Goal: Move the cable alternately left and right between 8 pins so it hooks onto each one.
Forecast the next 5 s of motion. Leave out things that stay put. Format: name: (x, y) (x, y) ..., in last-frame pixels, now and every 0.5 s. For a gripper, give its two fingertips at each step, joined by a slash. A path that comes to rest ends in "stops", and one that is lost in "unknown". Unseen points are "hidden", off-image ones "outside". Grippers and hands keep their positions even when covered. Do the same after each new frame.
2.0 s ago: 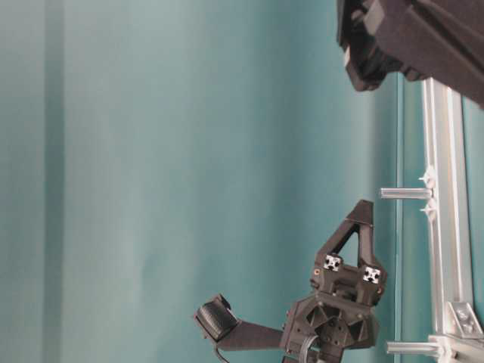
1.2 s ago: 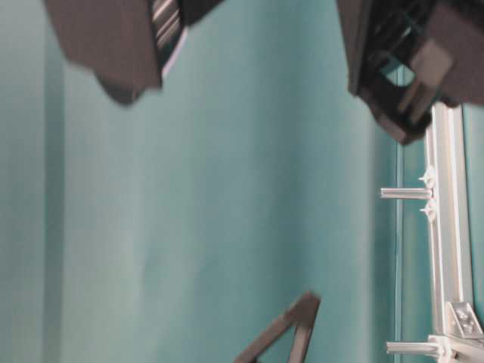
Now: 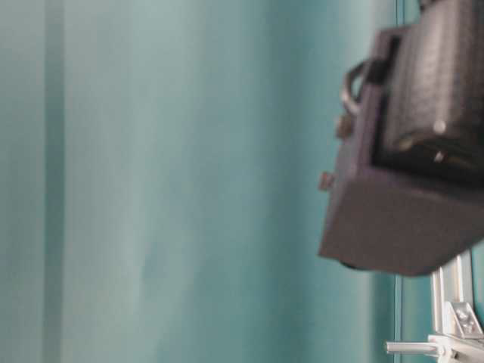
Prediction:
robot's right gripper: outside outside outside outside outside (478, 161)/(470, 149) outside outside outside outside outside

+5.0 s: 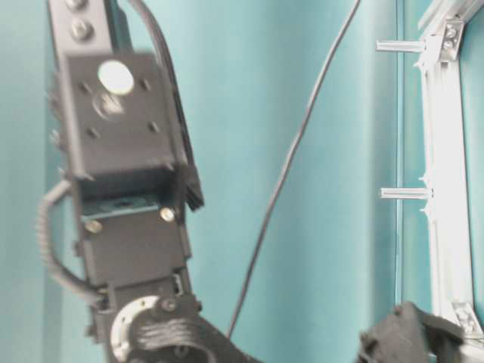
white cable: hidden hidden hidden (469, 360) hidden hidden hidden hidden (413, 345) (412, 321) (421, 327)
robot's right gripper: outside outside outside (446, 359)/(448, 335) outside outside outside outside (393, 361)/(393, 343) (401, 311)/(400, 293) (425, 326)/(424, 304)

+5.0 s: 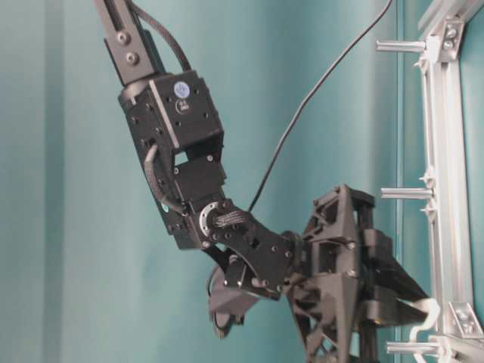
white cable: (420, 327) (443, 342) (414, 295) (415, 231) (408, 203) (389, 205) (380, 200) (386, 195) (393, 192) (400, 193) (406, 193)
robot's right gripper: (425, 325)/(423, 304) (436, 358)/(434, 335) (418, 256)/(415, 237) (435, 128)/(430, 112) (415, 89)/(410, 75) (373, 87)/(364, 77) (355, 74)/(346, 66) (363, 41)/(354, 36) (362, 48)/(350, 48) (398, 37)/(389, 33) (409, 32)/(410, 19)

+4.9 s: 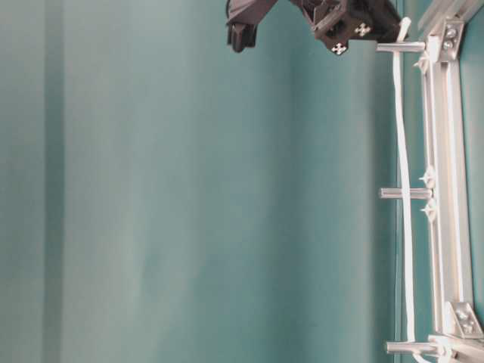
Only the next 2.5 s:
white cable: (406, 194) (408, 193) (410, 193) (413, 191) (421, 185) (423, 184)
robot's right gripper: (409, 34)/(409, 22) (417, 18)/outside (439, 25)/(444, 6) (432, 29)/outside (400, 11)/outside (340, 1)/outside

